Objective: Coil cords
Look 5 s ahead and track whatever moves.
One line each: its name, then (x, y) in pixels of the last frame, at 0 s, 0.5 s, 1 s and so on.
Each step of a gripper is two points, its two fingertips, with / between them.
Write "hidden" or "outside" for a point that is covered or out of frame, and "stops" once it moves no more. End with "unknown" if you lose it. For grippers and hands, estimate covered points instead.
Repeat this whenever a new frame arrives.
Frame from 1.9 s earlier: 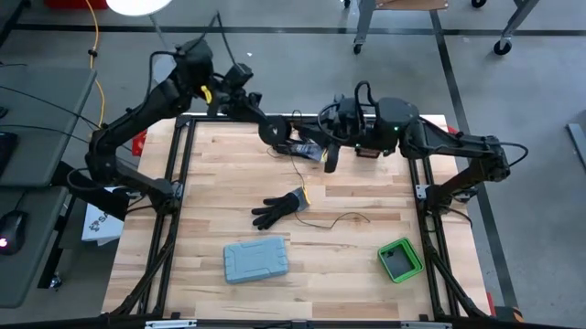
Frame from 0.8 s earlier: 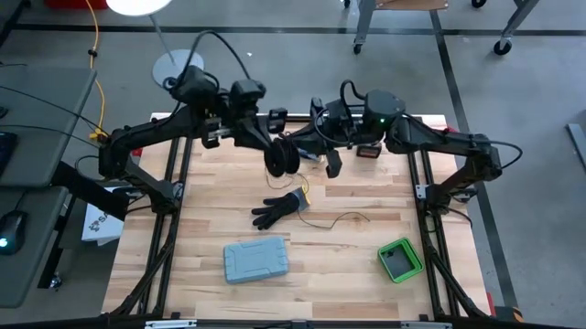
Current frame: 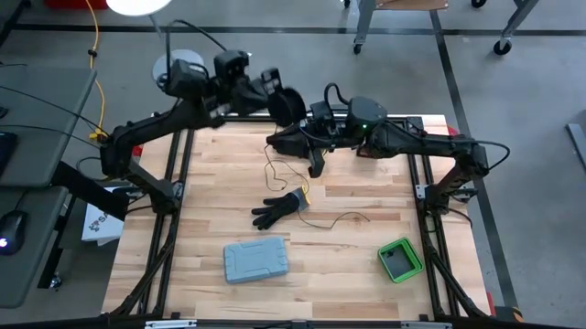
black spool: (287, 107) (279, 77) (275, 73) (267, 65) (261, 62) (260, 67) (259, 73) (265, 105) (277, 155) (281, 180) (295, 162)
thin brown cord: (302, 185) (300, 179) (299, 178) (299, 176) (299, 175) (299, 175) (299, 175) (306, 178) (317, 185) (317, 186) (318, 191)
robot's left gripper: (274, 105)/(274, 105) (266, 76)/(266, 76) (262, 72)/(262, 72) (258, 62)/(258, 62) (250, 60)/(250, 60) (250, 61)/(250, 61) (249, 59)/(249, 59) (249, 101)/(249, 101) (272, 149)/(272, 149) (275, 171)/(275, 171) (285, 153)/(285, 153)
robot's right gripper: (267, 139)/(267, 139) (265, 130)/(266, 126) (269, 122)/(275, 110) (271, 120)/(277, 109) (263, 124)/(269, 113) (261, 127)/(265, 117) (275, 125)/(275, 125) (294, 131)/(294, 131) (291, 142)/(291, 142) (292, 146)/(292, 146) (280, 151)/(280, 151)

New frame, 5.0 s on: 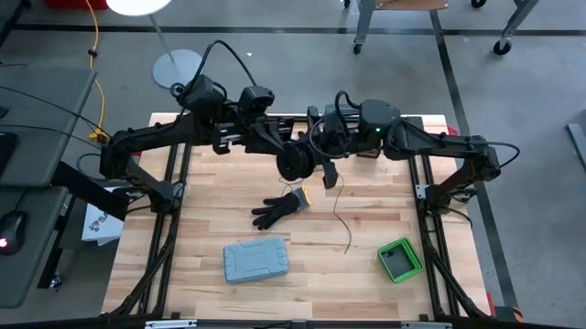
black spool: (295, 162) (290, 122) (284, 105) (278, 87) (274, 73) (274, 73) (275, 72) (264, 64) (263, 92) (275, 130) (284, 156)
thin brown cord: (318, 191) (316, 187) (313, 184) (311, 180) (309, 177) (309, 177) (309, 177) (308, 173) (314, 177) (317, 180) (322, 187)
robot's left gripper: (285, 153)/(285, 153) (276, 117)/(276, 117) (262, 84)/(262, 84) (260, 75)/(260, 75) (260, 73)/(260, 73) (261, 73)/(261, 73) (261, 72)/(261, 72) (255, 64)/(255, 64) (255, 91)/(255, 91) (266, 121)/(266, 121) (285, 148)/(285, 148)
robot's right gripper: (280, 151)/(280, 151) (277, 157)/(277, 157) (275, 141)/(275, 138) (270, 142)/(274, 128) (267, 141)/(272, 128) (265, 142)/(269, 128) (265, 138)/(268, 130) (275, 140)/(275, 140) (294, 132)/(294, 131) (293, 131)/(293, 131) (293, 139)/(293, 139)

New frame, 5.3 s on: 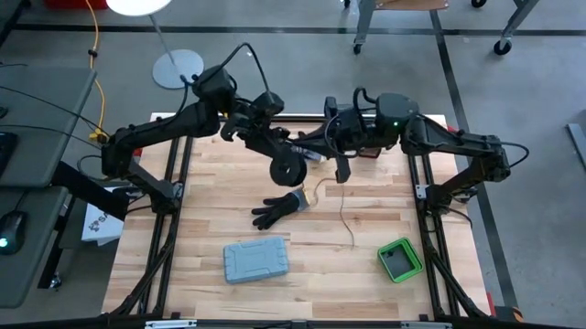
black spool: (287, 169) (286, 169) (286, 178) (286, 175) (279, 174) (276, 169) (273, 156) (266, 132) (257, 105) (249, 77) (247, 69)
thin brown cord: (325, 192) (325, 198) (325, 199) (325, 201) (324, 200) (322, 200) (319, 197) (314, 192) (311, 187) (307, 182) (306, 180)
robot's left gripper: (283, 160)/(283, 160) (280, 160)/(280, 160) (281, 169)/(281, 169) (280, 165)/(280, 165) (279, 165)/(279, 165) (266, 159)/(266, 159) (263, 144)/(263, 144) (258, 109)/(258, 109) (256, 80)/(256, 80) (236, 69)/(236, 69) (234, 71)/(234, 71)
robot's right gripper: (294, 142)/(294, 142) (309, 150)/(309, 150) (304, 149)/(304, 149) (294, 153)/(294, 153) (289, 148)/(289, 148) (287, 142)/(287, 142) (275, 143)/(275, 143) (271, 143)/(271, 143) (267, 136)/(267, 136) (261, 130)/(263, 118) (258, 128)/(262, 114)

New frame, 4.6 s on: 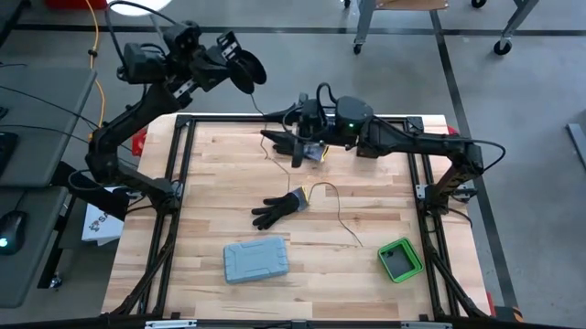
black spool: (247, 71) (246, 69) (246, 66) (255, 85) (262, 132) (266, 150) (269, 161) (277, 175) (278, 159) (270, 139) (266, 104)
thin brown cord: (306, 181) (306, 180) (306, 178) (312, 180) (316, 185) (317, 187) (317, 187) (316, 188) (318, 192) (316, 191) (315, 183)
robot's left gripper: (233, 70)/(233, 70) (234, 69)/(234, 69) (232, 66)/(232, 66) (245, 76)/(245, 76) (256, 129)/(256, 129) (258, 130)/(258, 130) (261, 161)/(261, 161) (263, 179)/(263, 179) (267, 162)/(267, 162) (260, 148)/(260, 148) (258, 108)/(258, 108)
robot's right gripper: (261, 130)/(263, 116) (258, 129)/(261, 117) (264, 123)/(264, 123) (287, 126)/(287, 126) (289, 129)/(289, 129) (294, 136)/(294, 136) (293, 125)/(293, 125) (291, 120)/(291, 120) (282, 136)/(282, 136) (269, 138)/(269, 138) (269, 146)/(271, 129)

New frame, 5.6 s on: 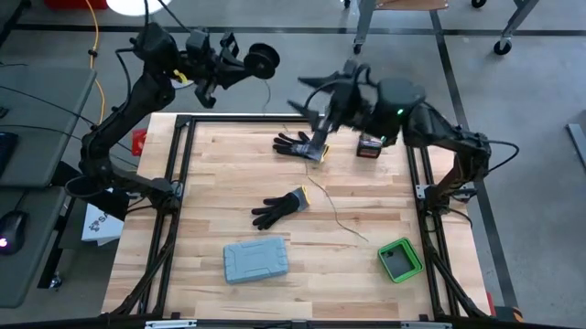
black spool: (262, 61) (276, 87) (281, 93) (283, 96) (282, 99) (280, 94) (276, 88) (272, 82) (270, 81) (266, 76) (256, 71)
thin brown cord: (312, 174) (322, 171) (325, 170) (326, 171) (326, 171) (325, 171) (324, 171) (322, 170) stops
robot's left gripper: (255, 71)/(255, 71) (271, 96)/(271, 96) (275, 101)/(275, 101) (276, 105)/(276, 105) (274, 107)/(273, 108) (258, 98)/(256, 107) (258, 89)/(254, 101) (263, 87)/(259, 99) (260, 85)/(258, 92) (258, 86)/(258, 86) (247, 80)/(247, 80)
robot's right gripper: (288, 101)/(297, 80) (290, 107)/(297, 87) (291, 111)/(294, 99) (288, 110)/(291, 102) (290, 107)/(290, 107) (293, 104)/(293, 104) (284, 98)/(284, 98) (277, 93)/(277, 93) (276, 91)/(276, 91) (279, 88)/(279, 87) (279, 105)/(288, 90)

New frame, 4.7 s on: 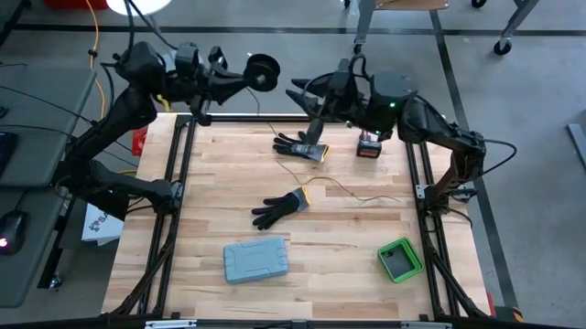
black spool: (262, 72) (256, 73) (255, 71) (255, 69) (255, 70) (255, 75) (254, 81) (250, 111) (265, 130) (276, 129) (267, 94)
thin brown cord: (320, 169) (318, 168) (317, 169) (317, 169) (317, 169) (318, 169) (319, 169) (320, 169) (326, 172) (332, 177) (333, 172)
robot's left gripper: (253, 82)/(253, 82) (245, 81)/(245, 81) (243, 79)/(243, 79) (243, 77)/(243, 77) (243, 67)/(243, 67) (238, 60)/(238, 60) (237, 59)/(237, 59) (238, 109)/(238, 109) (258, 132)/(258, 132) (263, 124)/(263, 124) (252, 94)/(252, 94)
robot's right gripper: (286, 90)/(290, 82) (260, 112)/(268, 97) (256, 104)/(263, 93) (254, 100)/(257, 95) (250, 112)/(250, 112) (263, 126)/(263, 126) (271, 121)/(272, 121) (288, 110)/(288, 110) (284, 105)/(284, 105) (281, 107)/(285, 95) (272, 113)/(276, 99)

